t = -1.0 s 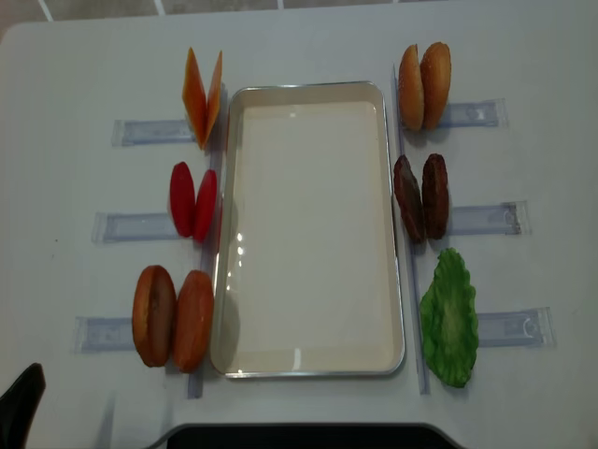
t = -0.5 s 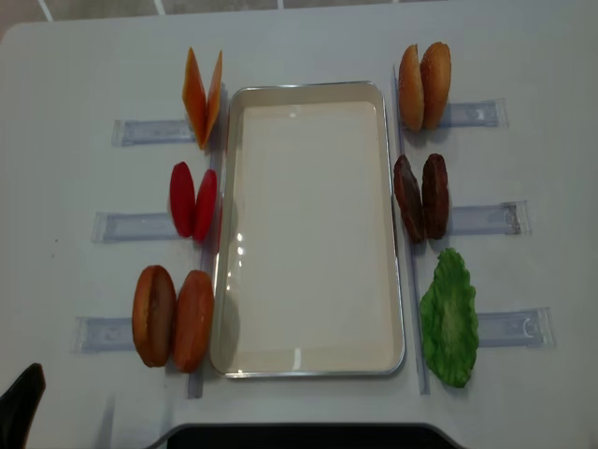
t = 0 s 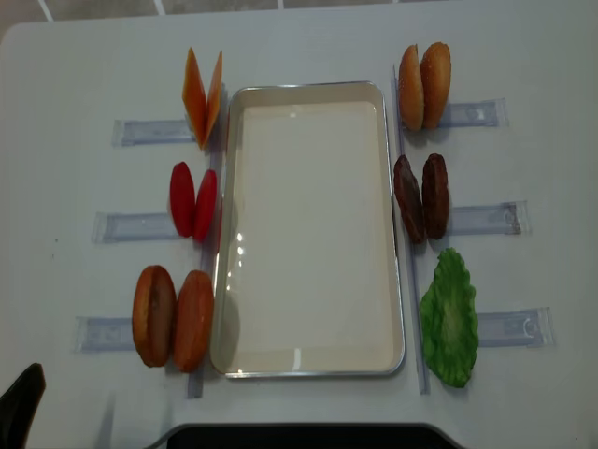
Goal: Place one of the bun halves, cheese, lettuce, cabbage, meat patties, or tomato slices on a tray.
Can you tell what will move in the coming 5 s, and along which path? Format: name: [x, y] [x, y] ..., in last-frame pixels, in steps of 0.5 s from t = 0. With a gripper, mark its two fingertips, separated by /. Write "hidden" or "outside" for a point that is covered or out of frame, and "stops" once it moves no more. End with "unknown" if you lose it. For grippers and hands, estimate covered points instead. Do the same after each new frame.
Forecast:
bun half with pale cut face: [193, 321] [193, 321] [193, 321] [193, 321] [193, 321] [193, 321] [193, 321] [193, 321] [226, 277] [263, 227] [294, 204]
black robot gripper: [39, 366]/[34, 369] [46, 366]/[40, 369] [39, 361]/[34, 364] [79, 281]/[76, 302] [119, 256]/[116, 278] [172, 301]/[139, 307] [187, 307]/[155, 309] [203, 312]/[171, 311] [230, 265]/[206, 265] [256, 214]/[239, 216] [285, 193]/[269, 197]

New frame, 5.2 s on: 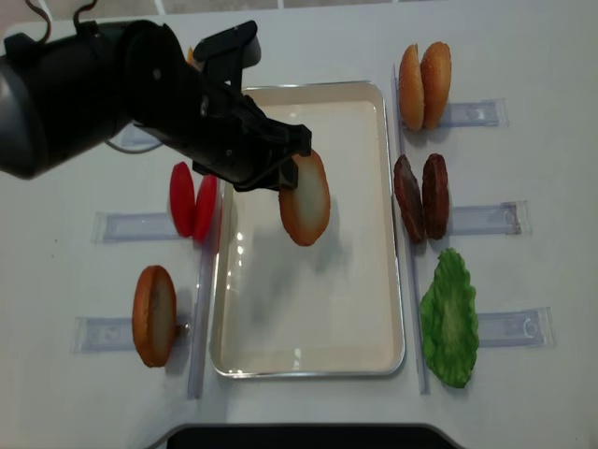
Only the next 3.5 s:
bun half with pale cut face: [305, 196] [322, 214] [316, 224] [303, 237] stops
black robot gripper: [294, 186]/[279, 192] [311, 204]/[298, 208] [313, 218]/[295, 224] [292, 154]/[246, 156] [160, 126]/[102, 124] [66, 172]/[12, 174] [48, 348]/[24, 369] [45, 361]/[35, 368]

